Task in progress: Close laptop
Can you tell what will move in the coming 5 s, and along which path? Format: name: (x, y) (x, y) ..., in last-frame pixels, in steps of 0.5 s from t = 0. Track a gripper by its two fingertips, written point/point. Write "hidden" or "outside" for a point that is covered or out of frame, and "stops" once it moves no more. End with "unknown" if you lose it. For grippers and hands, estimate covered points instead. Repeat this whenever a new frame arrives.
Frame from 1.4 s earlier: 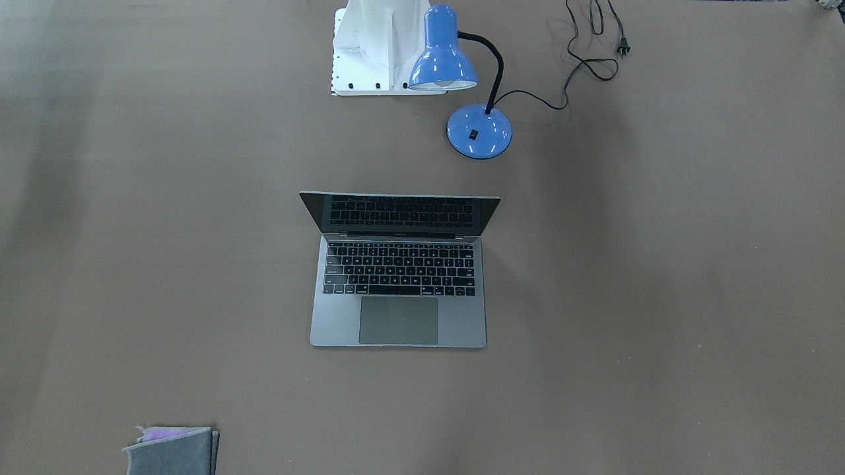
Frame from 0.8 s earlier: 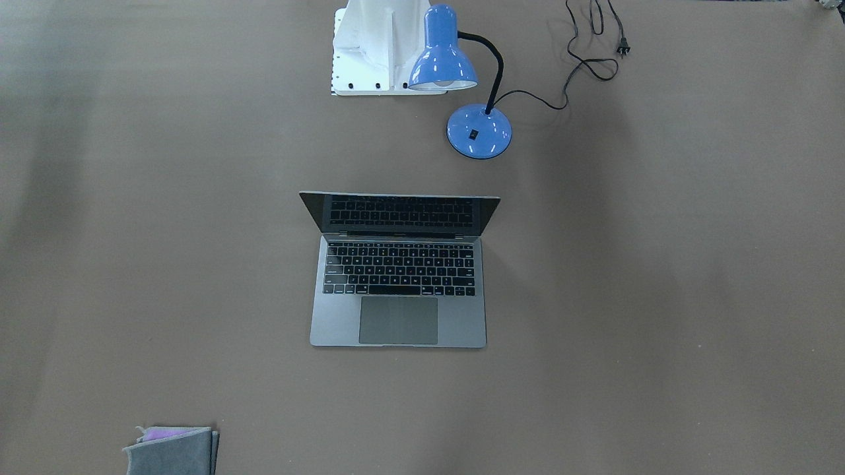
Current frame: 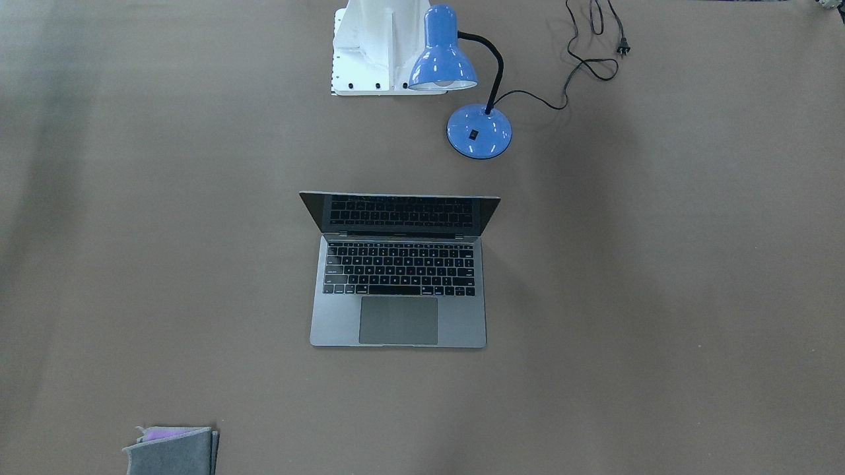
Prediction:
robot's left gripper: outside outside outside outside/(788, 172) (708, 200)/(664, 174) (599, 189)/(563, 164) (535, 174)/(525, 166) (497, 167)/(497, 167) (468, 182)/(468, 182) (466, 189)/(466, 189) (466, 206)/(466, 206)
robot's right gripper: outside outside outside (5, 134)/outside (122, 151)/(85, 167) (219, 139)/(198, 148) (271, 141)/(270, 142) (312, 148)/(312, 148) (320, 165)/(320, 165) (317, 183)/(317, 183) (313, 200)/(313, 200)

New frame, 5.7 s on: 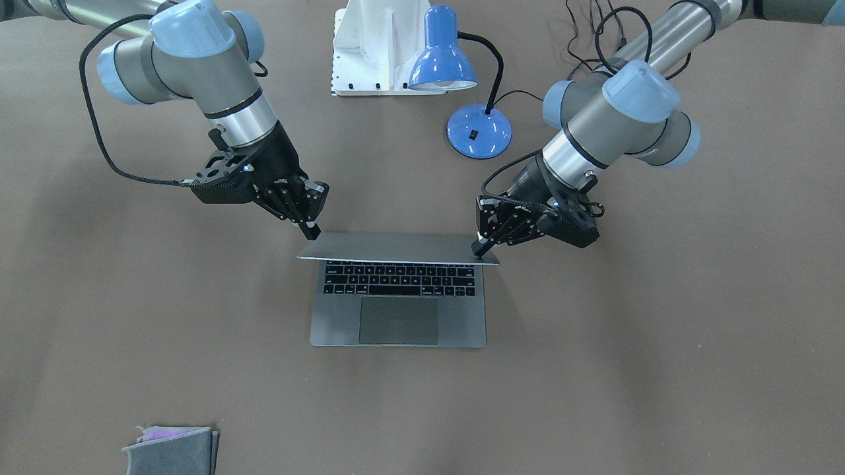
robot's left gripper: (473, 257)/(473, 257) (479, 296)/(479, 296) (488, 323)/(488, 323) (479, 318)/(479, 318) (511, 297)/(511, 297) (666, 257)/(654, 254) outside/(817, 218) outside outside outside outside
robot's right gripper: (316, 237)/(316, 237) (320, 284)/(320, 284) (315, 308)/(315, 308) (317, 308)/(317, 308) (275, 295)/(275, 295) (156, 277)/(140, 275) outside outside outside outside outside

